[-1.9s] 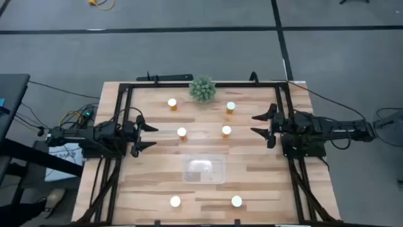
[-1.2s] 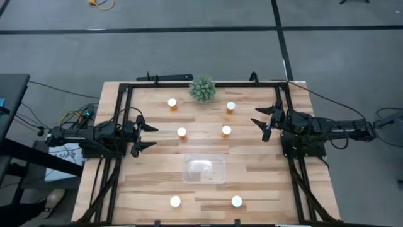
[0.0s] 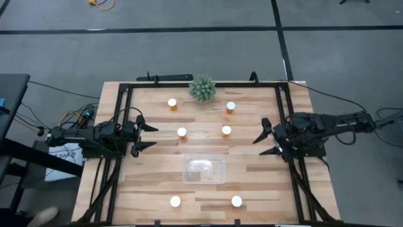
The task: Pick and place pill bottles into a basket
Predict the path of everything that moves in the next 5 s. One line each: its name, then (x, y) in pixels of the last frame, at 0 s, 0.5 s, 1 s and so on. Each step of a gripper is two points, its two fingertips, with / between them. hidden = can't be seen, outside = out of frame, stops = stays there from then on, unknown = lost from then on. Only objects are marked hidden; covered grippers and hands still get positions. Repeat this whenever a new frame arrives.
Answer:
orange pill bottle with white cap: (236, 201) (236, 201) (236, 201) (236, 201) (236, 201) (236, 204) (235, 207) (235, 208) (229, 208) (215, 184) (209, 160)
robot's right gripper: (260, 155)/(254, 144) (268, 171)/(260, 161) (271, 184)/(263, 174) (261, 200)/(254, 190) (249, 203)/(243, 192) (242, 204)/(236, 194) (239, 215)/(232, 205) (237, 213)/(232, 206) (232, 215)/(226, 207) (216, 192)/(212, 183) (209, 164)/(207, 156)

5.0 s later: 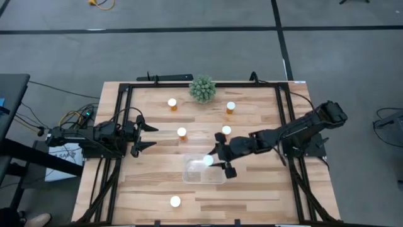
robot's right gripper: (209, 165)/(207, 157) (210, 160)/(209, 152) (211, 163)/(211, 155) (211, 166)/(211, 159) (210, 167)/(210, 158) (210, 167)/(209, 157) (198, 160)/(197, 149) (203, 133)/(205, 122) (220, 122)/(225, 113) (235, 120)/(243, 115) (237, 121)/(245, 116)

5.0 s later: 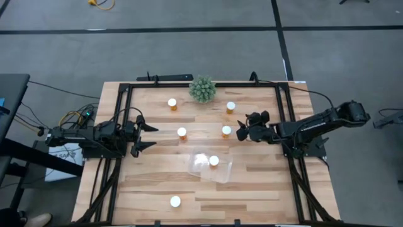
robot's right gripper: (237, 121)/(245, 116) (235, 118)/(242, 113) (235, 115)/(241, 110) (233, 114)/(240, 110) (233, 115)/(239, 111) (230, 116)/(237, 111) (226, 112)/(233, 107) (225, 110)/(231, 105) (224, 110)/(230, 104) stops

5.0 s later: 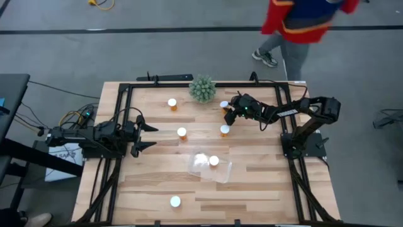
orange pill bottle with white cap: (225, 108) (222, 108) (220, 108) (218, 112) (213, 115) (209, 113) stops
robot's right gripper: (223, 108)/(227, 104) (222, 108)/(226, 104) (219, 108)/(222, 104) (219, 106)/(221, 102) (222, 110)/(224, 106) (221, 110)/(224, 106) (215, 117)/(220, 107) (208, 116)/(215, 104) (207, 116)/(213, 105) stops

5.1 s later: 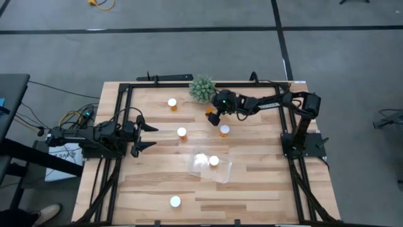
orange pill bottle with white cap: (210, 112) (210, 112) (209, 113) (207, 113) (205, 114) (209, 130) (213, 150) (219, 163) (222, 172) (222, 170) (224, 173)
robot's right gripper: (205, 114)/(211, 103) (207, 113)/(211, 106) (207, 114)/(209, 109) (205, 114)/(207, 109) (204, 112)/(206, 108) (210, 127)/(210, 123) (213, 148)/(212, 144) (219, 161)/(217, 156) (221, 169)/(220, 165) (221, 164)/(221, 163) (222, 168)/(223, 166)

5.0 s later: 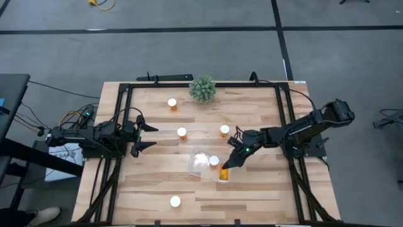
robot's right gripper: (222, 168)/(223, 166) (222, 167)/(224, 165) (221, 167)/(224, 163) (213, 155)/(216, 149) (217, 147)/(221, 136) (224, 138)/(231, 128) (227, 141)/(234, 132) (225, 141)/(231, 132) (224, 140)/(229, 130) (223, 138)/(228, 129) (219, 136)/(224, 127)

